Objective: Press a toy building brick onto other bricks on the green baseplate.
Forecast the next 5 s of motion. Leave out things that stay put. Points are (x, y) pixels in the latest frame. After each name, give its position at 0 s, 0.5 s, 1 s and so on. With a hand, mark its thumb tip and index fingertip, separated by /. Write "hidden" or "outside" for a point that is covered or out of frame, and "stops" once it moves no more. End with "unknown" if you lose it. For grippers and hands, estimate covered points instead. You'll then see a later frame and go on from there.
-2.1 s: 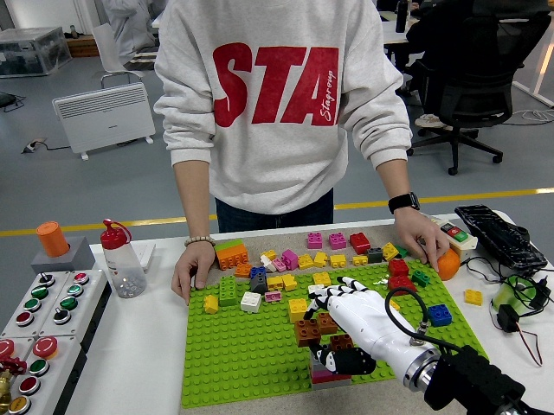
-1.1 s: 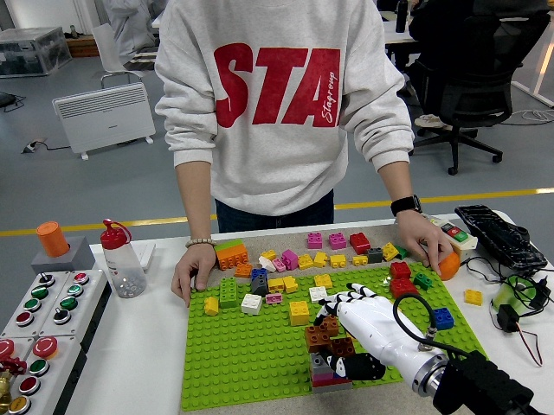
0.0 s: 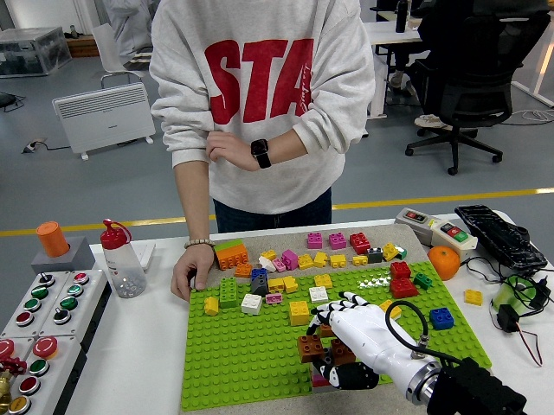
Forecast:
brown toy brick: (311, 348) (315, 349) (321, 351) stops
white robot hand: (315, 358)/(308, 334) (320, 361)/(313, 335) (325, 363)/(319, 337) (326, 363)/(320, 338) stops
human hand on the right: (213, 159)/(207, 156) (217, 151)/(209, 147) (222, 161)/(213, 153) (235, 179)/(227, 177) (301, 246)/(326, 270) (304, 249)/(331, 276) stops

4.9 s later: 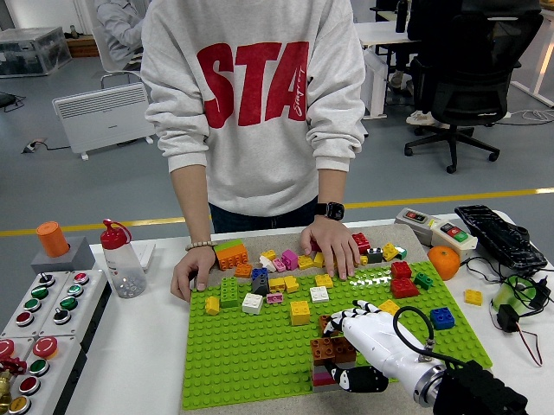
white robot hand: (327, 363)/(324, 336) (328, 364)/(324, 337) (329, 363)/(325, 336) (329, 364)/(326, 335) (333, 368)/(322, 329) (330, 374)/(317, 328) (319, 367)/(306, 315) (306, 345)/(296, 295) (302, 337)/(289, 327) (303, 352)/(291, 353) (308, 357)/(297, 359)

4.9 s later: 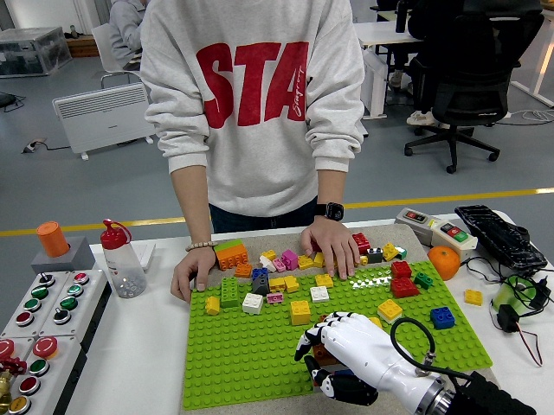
white robot hand: (307, 358)/(296, 360) (313, 354)/(301, 356) (314, 356)/(305, 360) (314, 357)/(303, 361) (314, 358)/(303, 361) (314, 354)/(303, 357) (314, 355)/(303, 358) (316, 360)/(306, 362) stops

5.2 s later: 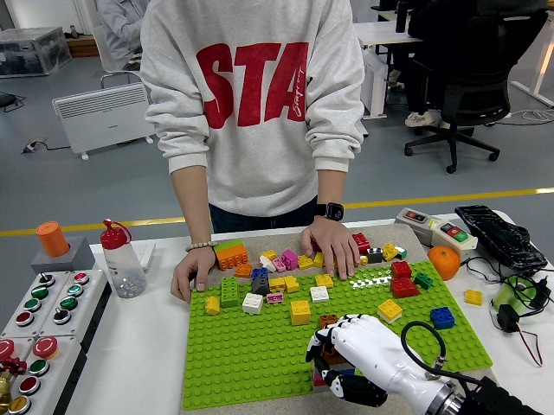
white robot hand: (317, 359)/(307, 361) (312, 354)/(302, 355) (313, 358)/(304, 361) (315, 361)/(305, 363) (312, 345)/(302, 348) (343, 291)/(326, 279) (419, 282)/(407, 257) (453, 301)/(444, 270) (467, 280)/(475, 251) (497, 283)/(503, 252) (533, 302)/(517, 277)
human hand on the left: (201, 289)/(190, 302) (190, 210)/(183, 235) (188, 186)/(186, 193) outside (3, 162)/(1, 166) (95, 98)/(90, 103) outside outside outside outside outside
human hand on the right: (306, 249)/(332, 276) (319, 225)/(345, 259) (328, 209)/(345, 242) (288, 179)/(299, 188) (208, 194)/(220, 201) outside outside outside outside outside outside

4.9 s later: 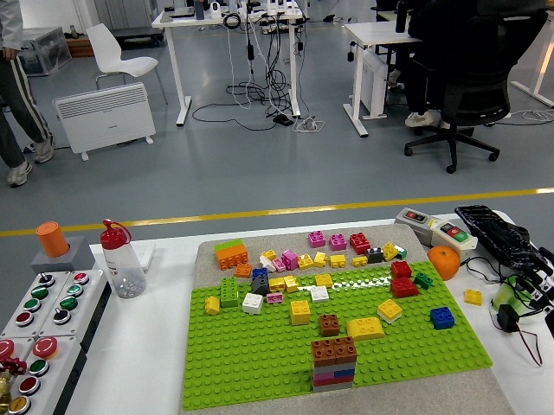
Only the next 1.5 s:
white robot hand: (530, 313)/(519, 277) (548, 257)/(509, 280) (549, 271)/(506, 284) (547, 275)/(505, 292)

